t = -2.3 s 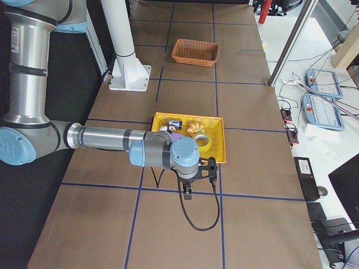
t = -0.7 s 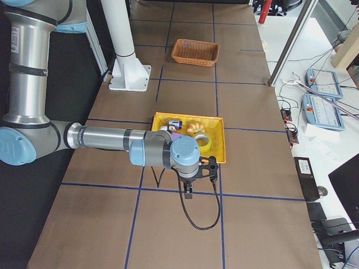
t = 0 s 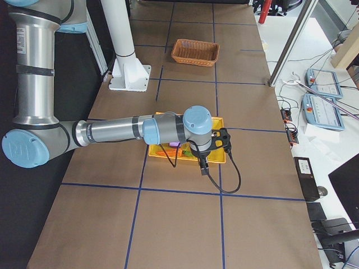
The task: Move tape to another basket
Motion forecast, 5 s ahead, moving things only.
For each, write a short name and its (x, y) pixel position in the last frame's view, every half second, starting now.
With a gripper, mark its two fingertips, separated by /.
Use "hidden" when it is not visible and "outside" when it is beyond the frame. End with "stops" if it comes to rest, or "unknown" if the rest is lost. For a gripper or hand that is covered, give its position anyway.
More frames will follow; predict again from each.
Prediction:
yellow tape roll: hidden hidden (201, 143) (201, 143) (201, 143) (201, 143) (204, 140) (208, 135) (210, 124) (209, 102) (207, 79)
robot's left gripper: outside outside outside outside outside outside outside outside outside outside (206, 9)/(206, 10)
robot's right gripper: (200, 151)/(204, 170) (205, 129)/(207, 147) (203, 123)/(205, 137) (205, 130)/(208, 144) (203, 138)/(205, 151) (202, 141)/(204, 154) (203, 146)/(204, 151) (207, 143)/(207, 146) (212, 127)/(212, 130) (214, 99)/(214, 102) (208, 82)/(207, 85)

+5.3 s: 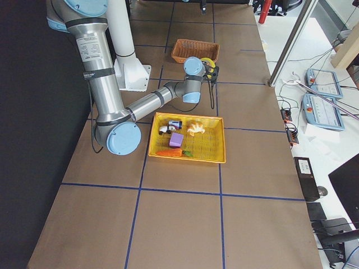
yellow tape roll: (206, 68) (198, 53) (187, 43) (178, 35) (175, 34) (172, 33) (169, 31) (168, 31) stops
robot's left gripper: (204, 15)/(205, 14) (204, 18)/(208, 13) (196, 22)/(202, 14) (183, 24)/(190, 14) (178, 21)/(185, 9) (175, 24)/(182, 12) (172, 25)/(180, 14) (170, 26)/(178, 14) (170, 26)/(178, 14) (170, 26)/(178, 16) (173, 23)/(175, 21)
robot's right gripper: (204, 74)/(203, 77) (196, 60)/(195, 63) (186, 48)/(185, 51) (176, 40)/(175, 43) (172, 38)/(171, 41) (170, 38)/(169, 40) (168, 37)/(168, 40) (167, 37)/(167, 40) (166, 37)/(166, 39) (166, 34)/(165, 42) (167, 31)/(164, 45)

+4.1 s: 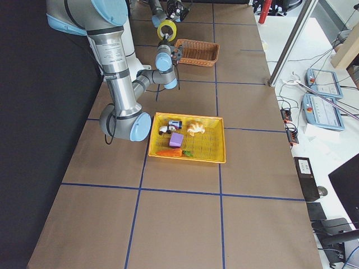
yellow tape roll: (167, 30) (168, 29) (168, 28) (173, 27) (179, 26) (185, 26) (189, 32) (191, 37) (193, 42) (196, 47) (198, 50)
robot's left gripper: (170, 27)/(178, 15) (171, 26)/(177, 17) (173, 23)/(175, 21) (174, 21)/(176, 18) (183, 17)/(184, 14) (189, 24)/(190, 22) (191, 31)/(193, 30) (193, 36)/(194, 36) (194, 43)/(194, 44) (197, 49)/(197, 51) (198, 52)/(197, 53)
robot's right gripper: (166, 37)/(165, 40) (167, 33)/(164, 44) (167, 31)/(164, 45) (167, 31)/(164, 45) (173, 32)/(170, 47) (196, 42)/(194, 58) (212, 60)/(210, 75) (218, 83)/(217, 97) (211, 94)/(214, 105) (211, 100)/(214, 112) (211, 103)/(213, 116)

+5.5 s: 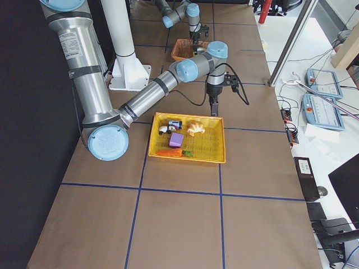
robot's left gripper: (198, 49)/(197, 54) (202, 40)/(200, 47) (208, 26)/(206, 31) (210, 11)/(208, 16) (210, 3)/(208, 8) outside/(207, 2) outside stops
robot's right gripper: (211, 103)/(213, 116) (210, 108)/(212, 121) (203, 127)/(207, 143) (197, 156)/(201, 175) (201, 160)/(207, 180) (198, 170)/(203, 190) (195, 177)/(198, 198) (199, 176)/(199, 197) stops

